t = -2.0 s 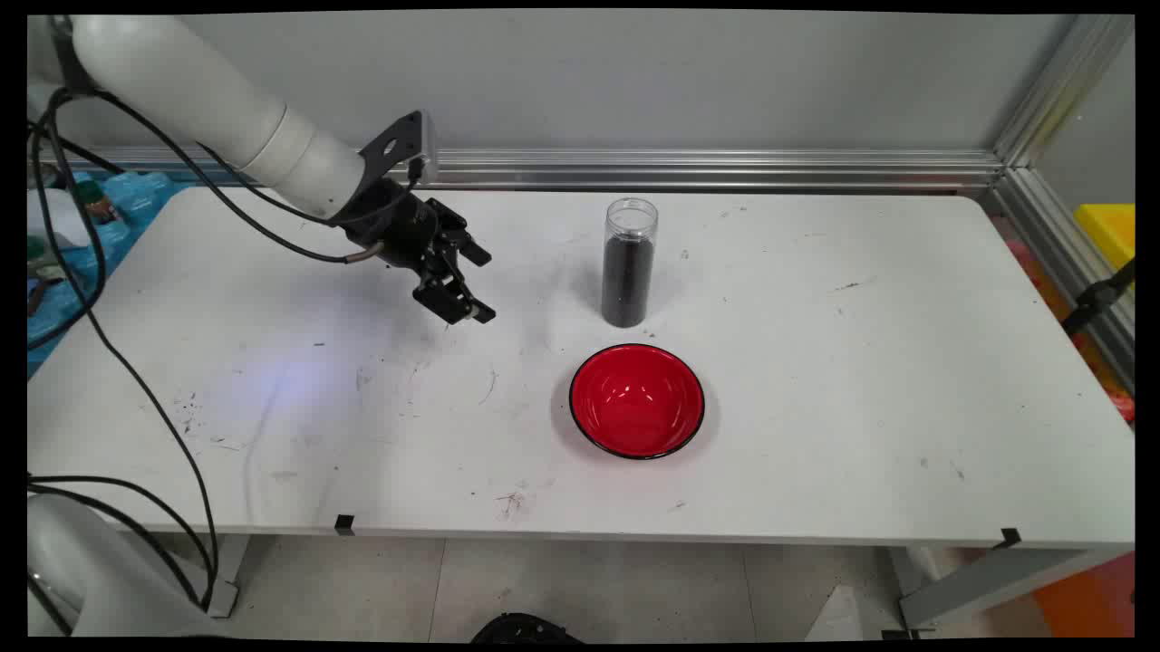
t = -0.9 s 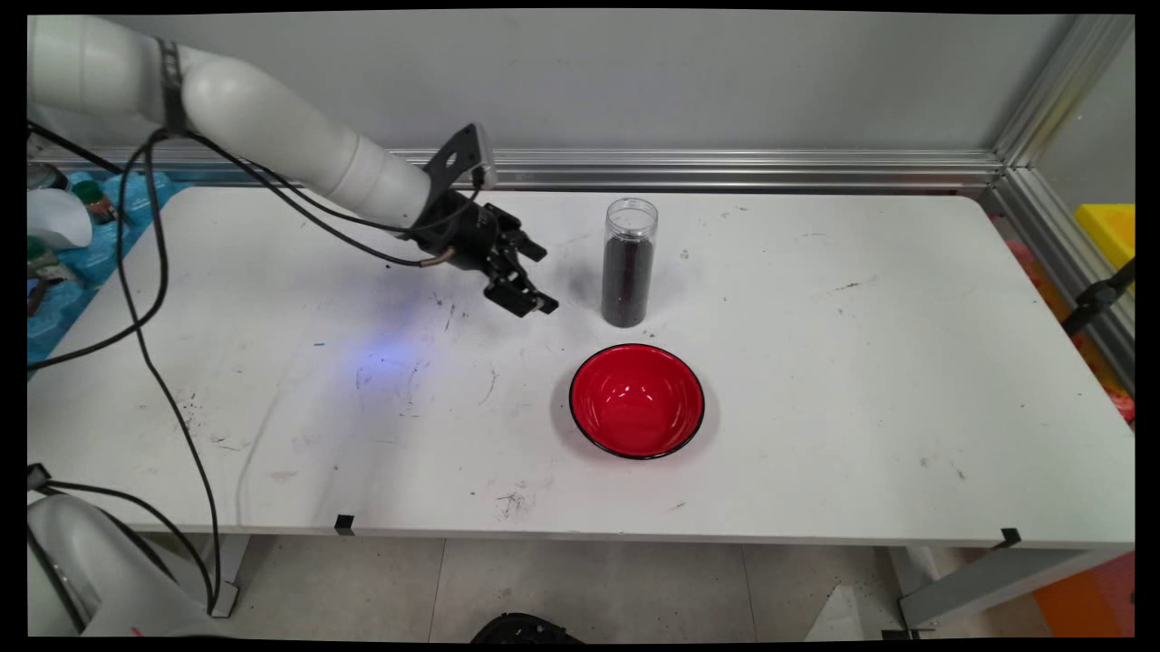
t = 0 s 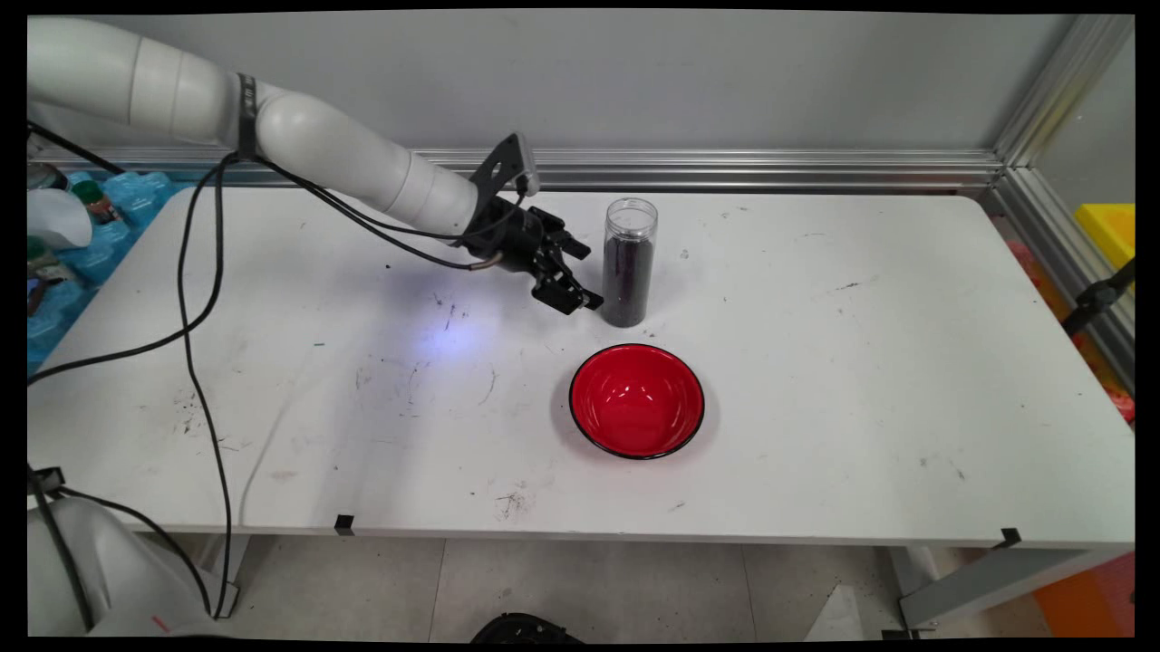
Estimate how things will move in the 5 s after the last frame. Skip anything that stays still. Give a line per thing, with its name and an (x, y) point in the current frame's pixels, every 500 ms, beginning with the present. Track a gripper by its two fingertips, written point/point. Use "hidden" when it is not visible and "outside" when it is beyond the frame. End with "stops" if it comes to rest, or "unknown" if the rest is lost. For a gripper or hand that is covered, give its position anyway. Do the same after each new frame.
clear jar with dark granules: (627, 264) (627, 264) (627, 264) (630, 264) (631, 268) (628, 263) (627, 250) (635, 220) (643, 203) (646, 212) (650, 230)
black robot gripper: (600, 302)/(587, 254) (614, 303)/(602, 255) (628, 304)/(616, 256) (635, 303)/(623, 263) (638, 306)/(627, 270) (634, 302)/(624, 265) (633, 291)/(624, 251) (640, 262)/(631, 220) (643, 247)/(638, 203) (643, 257)/(645, 206) (646, 272)/(654, 214)

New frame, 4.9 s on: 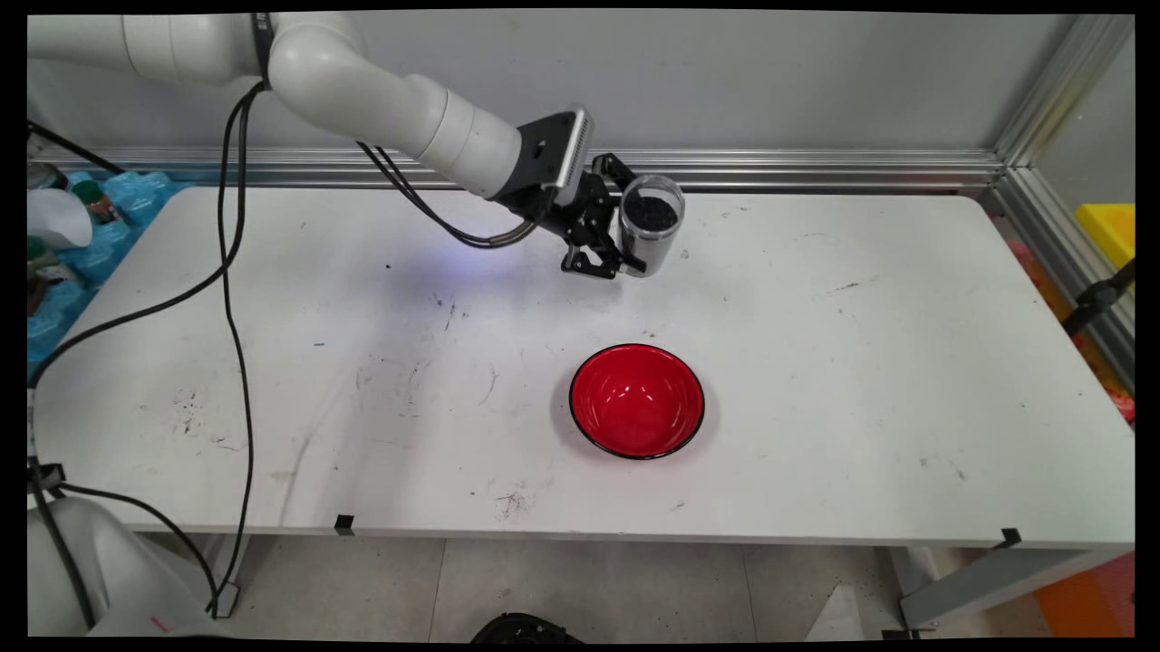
clear jar with dark granules: (649, 225) (654, 243) (656, 262) (660, 279) (668, 288) (674, 296) stops
black robot gripper: (643, 268)/(651, 210) (652, 282)/(664, 224) (656, 291)/(676, 239) (661, 298)/(688, 253) (671, 300)/(699, 262) (681, 306)/(706, 271) stops

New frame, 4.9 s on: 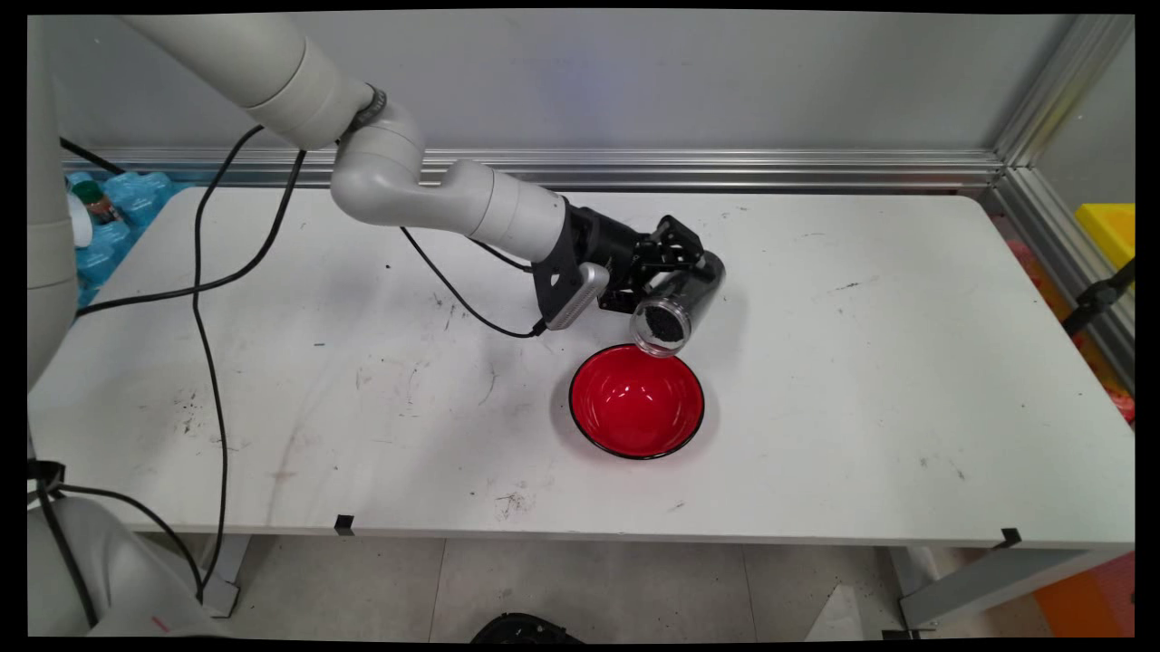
clear jar with dark granules: (678, 304) (673, 299) (675, 295) (677, 291) (683, 287) (689, 283) (692, 276) (688, 279) (683, 281) stops
black robot gripper: (691, 306)/(712, 279) (687, 299)/(707, 276) (690, 292)/(710, 270) (693, 286)/(713, 264) (700, 280)/(720, 259) (706, 274)/(726, 253) (708, 267)/(728, 245) (705, 269)/(724, 249) (701, 272)/(720, 252) stops

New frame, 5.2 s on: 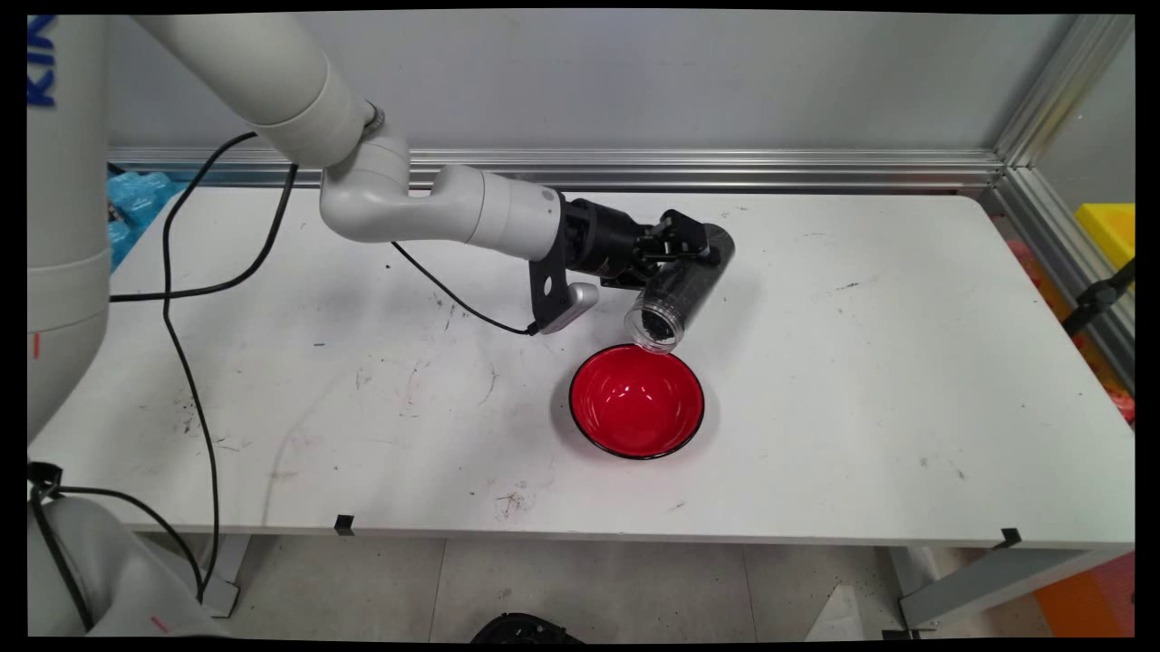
clear jar with dark granules: (681, 288) (685, 286) (691, 289) (690, 294) (687, 301) (689, 303) (691, 306) (693, 308) (697, 311) stops
black robot gripper: (700, 277)/(720, 259) (704, 274)/(724, 257) (709, 276)/(729, 262) (710, 280)/(728, 269) (710, 287)/(728, 278) (713, 288)/(731, 280) (716, 290)/(734, 283) (719, 292)/(736, 287) (722, 295)/(739, 291) (724, 299)/(742, 295) (727, 303)/(744, 300)

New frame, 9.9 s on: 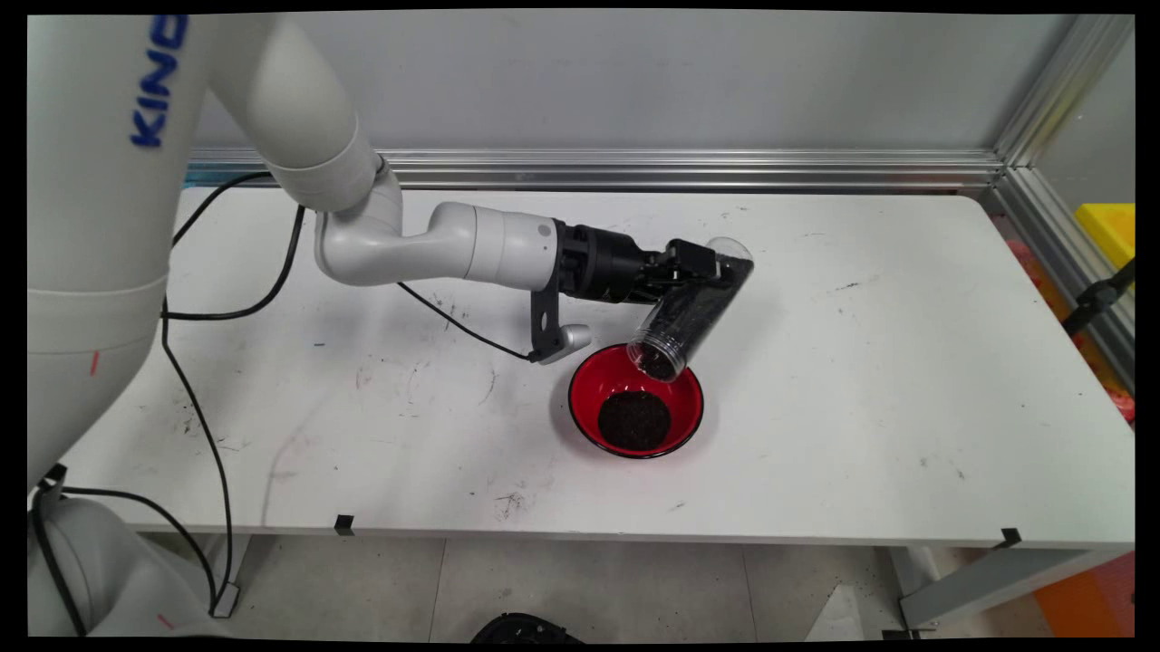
clear jar with dark granules: (692, 308) (692, 304) (690, 295) (686, 284) (675, 274) (671, 261) (696, 214) (773, 86) (842, 77) (833, 140) (795, 168)
black robot gripper: (716, 292)/(734, 281) (712, 292)/(732, 273) (706, 290)/(728, 263) (699, 281)/(722, 251) (684, 281)/(711, 240) (675, 277)/(705, 231) (705, 248)/(726, 197) (805, 152)/(806, 76) (860, 157)/(848, 75) (834, 212)/(827, 144) (790, 230)/(787, 173)

